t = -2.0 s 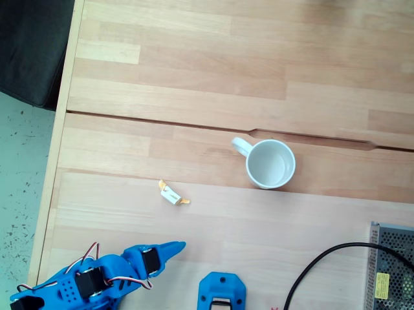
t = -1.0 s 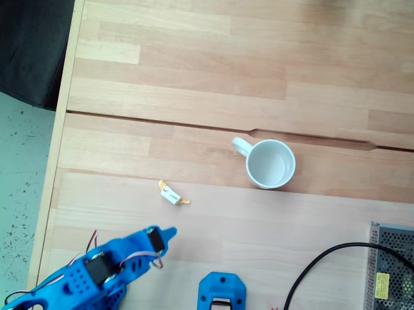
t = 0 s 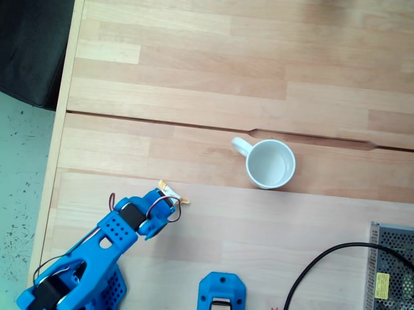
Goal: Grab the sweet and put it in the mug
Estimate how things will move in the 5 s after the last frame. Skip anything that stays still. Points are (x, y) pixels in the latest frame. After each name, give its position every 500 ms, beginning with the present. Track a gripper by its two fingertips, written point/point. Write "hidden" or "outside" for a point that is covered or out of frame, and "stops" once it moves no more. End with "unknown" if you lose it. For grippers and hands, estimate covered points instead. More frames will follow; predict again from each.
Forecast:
white and gold wrapped sweet: (172, 194) (172, 194) (172, 194) (172, 194) (172, 194) (173, 194) (173, 194) (179, 195) (185, 196) (205, 195) (233, 192)
gripper: (164, 211)/(167, 207) (172, 201)/(174, 197) (177, 197)/(180, 193) (177, 197)/(180, 193) (171, 204)/(179, 191) (170, 206)/(178, 192) (172, 203)/(180, 190) (171, 204)/(175, 198) (174, 201)/(177, 196) (200, 207)/(204, 202) (237, 209)/(241, 205)

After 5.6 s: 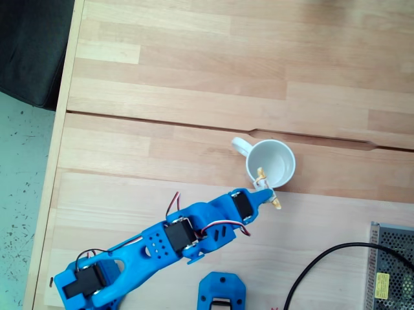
white and gold wrapped sweet: (268, 189) (266, 169) (267, 167) (268, 170) (270, 174) (265, 170) stops
gripper: (265, 197)/(269, 194) (269, 183)/(273, 180) (262, 167)/(265, 163) (269, 181)/(272, 177) (269, 182)/(273, 178) (270, 183)/(283, 170) (268, 185)/(270, 183) (243, 198)/(245, 196) (217, 212)/(219, 209) (185, 215)/(187, 213) (166, 227)/(168, 224)

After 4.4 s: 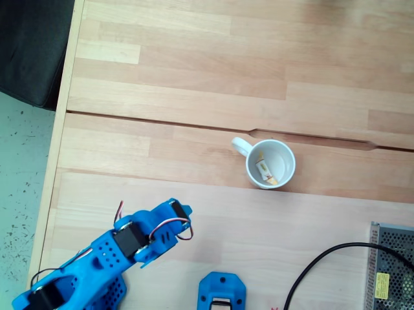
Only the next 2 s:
gripper: (186, 214)/(188, 212) (171, 226)/(173, 223) (163, 225)/(164, 223) (160, 222)/(161, 219) (160, 222)/(161, 219)

